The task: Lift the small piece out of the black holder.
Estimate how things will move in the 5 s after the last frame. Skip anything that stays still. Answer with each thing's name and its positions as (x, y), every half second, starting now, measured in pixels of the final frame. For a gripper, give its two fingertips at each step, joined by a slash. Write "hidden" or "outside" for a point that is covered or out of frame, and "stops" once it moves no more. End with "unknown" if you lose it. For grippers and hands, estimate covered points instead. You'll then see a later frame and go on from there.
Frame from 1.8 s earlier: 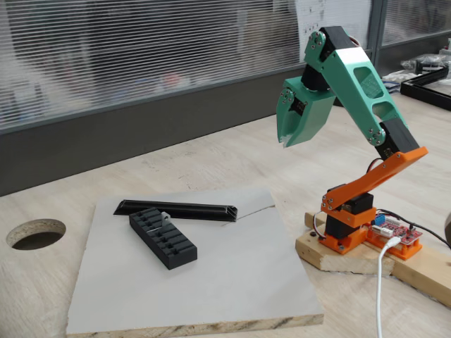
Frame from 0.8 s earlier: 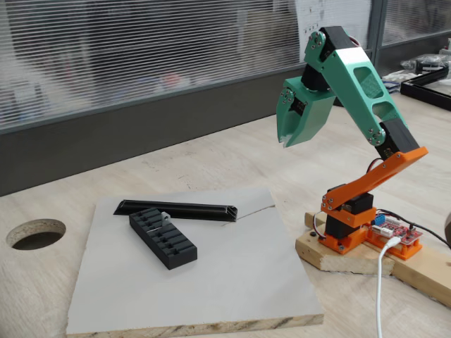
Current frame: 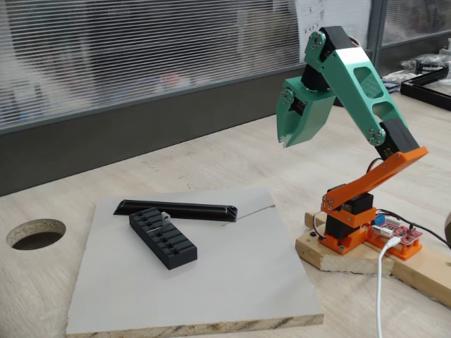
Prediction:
gripper: (297, 152)/(299, 151) (297, 152)/(299, 151) (297, 152)/(299, 151) (297, 152)/(299, 151) (297, 152)/(299, 151) (297, 152)/(299, 151) (294, 153)/(296, 152) (227, 170)/(229, 169) (212, 198)/(214, 198) (203, 195)/(205, 195) (199, 197)/(206, 196)

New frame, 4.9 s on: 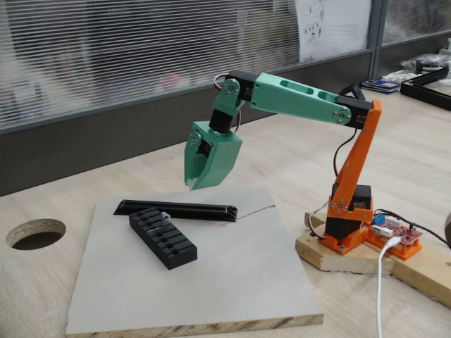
gripper: (200, 195)/(203, 195) (203, 217)/(228, 210) (183, 215)/(209, 209) (175, 219)/(202, 215) (178, 228)/(205, 223) (178, 228)/(205, 222) (178, 228)/(205, 222) (178, 228)/(195, 225) stops

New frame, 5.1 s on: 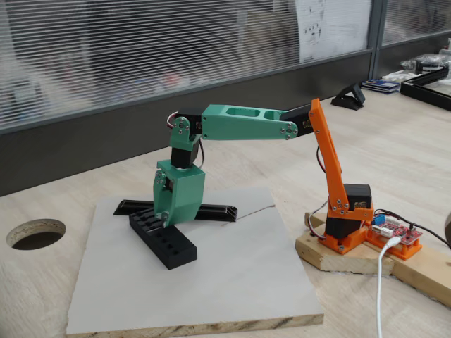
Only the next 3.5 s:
small gray bracket: (161, 224) (163, 226) (162, 215) (159, 196) (156, 176) (161, 138) (174, 106) (174, 106)
gripper: (178, 231)/(193, 228) (179, 230)/(180, 229) (177, 226)/(178, 226) (173, 213)/(174, 213) (168, 182)/(169, 182) (171, 144)/(172, 144) (181, 115)/(182, 115) (181, 114)/(182, 115)

